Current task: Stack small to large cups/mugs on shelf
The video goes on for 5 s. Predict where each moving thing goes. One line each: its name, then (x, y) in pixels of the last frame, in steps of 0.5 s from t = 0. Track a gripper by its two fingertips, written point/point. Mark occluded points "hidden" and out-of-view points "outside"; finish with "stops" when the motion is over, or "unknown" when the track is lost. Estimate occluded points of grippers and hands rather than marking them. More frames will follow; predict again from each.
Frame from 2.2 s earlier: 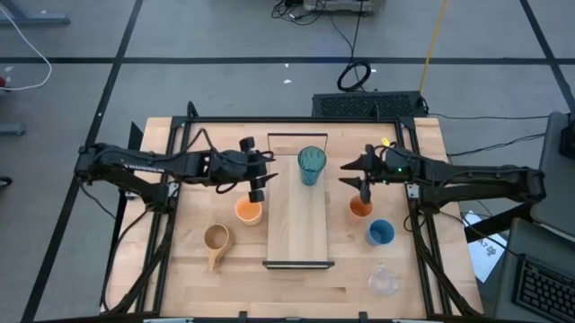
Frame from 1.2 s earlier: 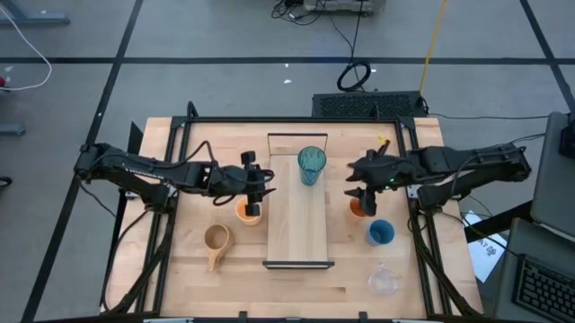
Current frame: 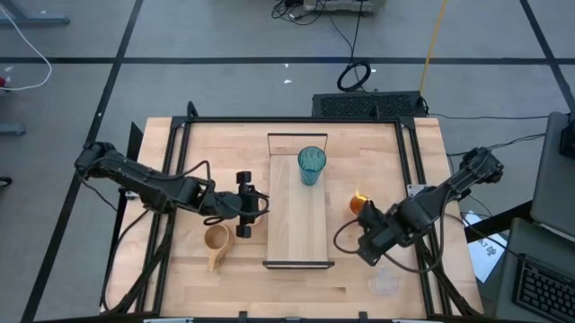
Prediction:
blue plastic cup: hidden hidden hidden hidden hidden hidden hidden (359, 249) (359, 237) (343, 200) (332, 190)
robot's right gripper: (372, 243)/(379, 234) (379, 243)/(387, 235) (372, 244)/(383, 232) (369, 246)/(379, 235) (372, 243)/(378, 236) (376, 240)/(376, 240) (369, 249)/(369, 249) (363, 248)/(363, 248) (366, 239)/(366, 239) (353, 210)/(353, 210) (342, 200)/(342, 200)

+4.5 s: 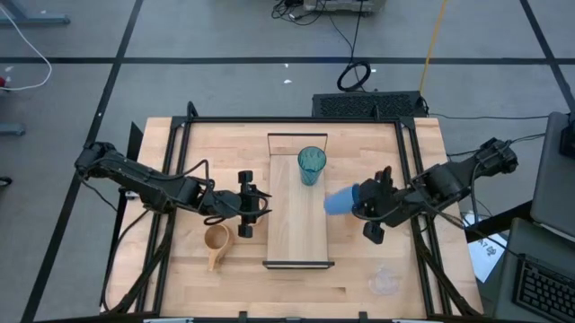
blue plastic cup: (343, 200) (332, 190) (326, 179) (324, 175) (322, 175) (320, 179) (319, 184) (317, 188) (313, 193) (309, 197) (309, 196)
robot's left gripper: (272, 197)/(272, 210) (272, 197)/(272, 210) (272, 197)/(272, 210) (272, 197)/(272, 210) (272, 197)/(272, 210) (273, 197)/(273, 210) (273, 197)/(273, 210) (268, 185)/(270, 198) (262, 174)/(266, 186) stops
robot's right gripper: (353, 210)/(353, 210) (342, 200)/(342, 200) (341, 189)/(341, 189) (339, 186)/(339, 186) (336, 189)/(336, 189) (329, 190)/(329, 190) (329, 198)/(329, 198) (325, 197)/(325, 197) (321, 199)/(321, 199) (317, 204)/(317, 204) (317, 202)/(317, 202)

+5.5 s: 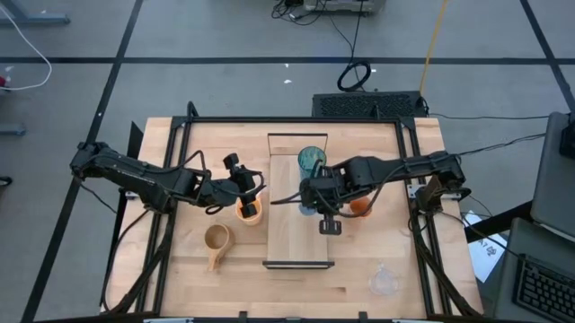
robot's left gripper: (262, 173)/(266, 185) (262, 173)/(266, 185) (262, 173)/(266, 185) (262, 173)/(266, 185) (262, 173)/(266, 185) (262, 173)/(266, 185) (262, 173)/(266, 185) (262, 173)/(266, 185) (262, 175)/(266, 187) (262, 179)/(266, 192) (261, 192)/(264, 204)
robot's right gripper: (319, 208)/(319, 208) (318, 212)/(318, 212) (321, 211)/(321, 211) (320, 213)/(319, 212) (318, 213)/(317, 212) (318, 214)/(316, 211) (319, 216)/(316, 207) (325, 212)/(324, 202) (331, 214)/(331, 204) (341, 230)/(342, 219) (335, 228)/(337, 217)

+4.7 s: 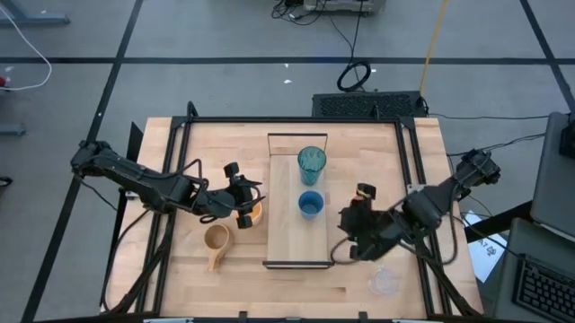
robot's left gripper: (262, 184)/(265, 196) (261, 194)/(263, 207) (258, 198)/(261, 211) (259, 197)/(261, 210) (259, 194)/(262, 206) (259, 193)/(262, 206) (261, 187)/(264, 200) stops
robot's right gripper: (338, 226)/(340, 215) (333, 232)/(334, 221) (335, 232)/(337, 222) (360, 238)/(363, 228) (374, 261)/(378, 253) (381, 275)/(387, 268) (390, 304)/(398, 299) (385, 306)/(392, 302) (383, 295)/(389, 290) (375, 291)/(381, 287) (375, 289)/(380, 284)

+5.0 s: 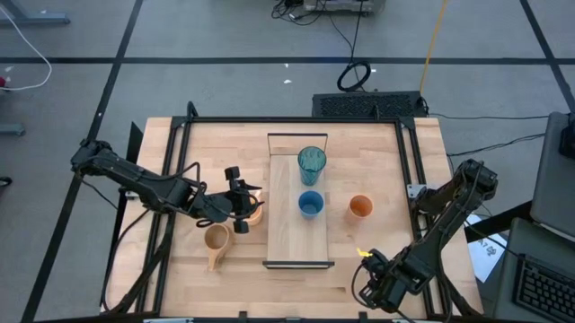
clear plastic mug: hidden hidden hidden hidden (368, 250) (359, 225) (348, 206) (334, 208) (330, 208) (329, 204) (328, 202)
robot's right gripper: (375, 289)/(380, 284) (375, 290)/(378, 286) (377, 288)/(377, 288) (375, 281)/(375, 281) (376, 265)/(376, 265) (364, 239)/(364, 239) (352, 218)/(352, 218) (338, 223)/(338, 223) (337, 226)/(337, 226) (335, 218)/(335, 218) (332, 218)/(332, 218)

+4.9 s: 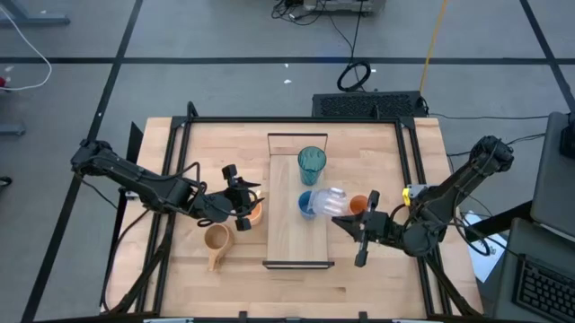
clear plastic mug: (328, 202) (327, 203) (327, 203) (326, 203) (320, 210) (311, 220) (307, 228) (309, 234) (311, 240) stops
robot's right gripper: (332, 218)/(332, 218) (332, 218)/(332, 218) (332, 219)/(332, 219) (332, 219)/(332, 219) (333, 217)/(333, 217) (319, 228)/(319, 228) (318, 238)/(318, 238) (319, 248)/(319, 248) stops

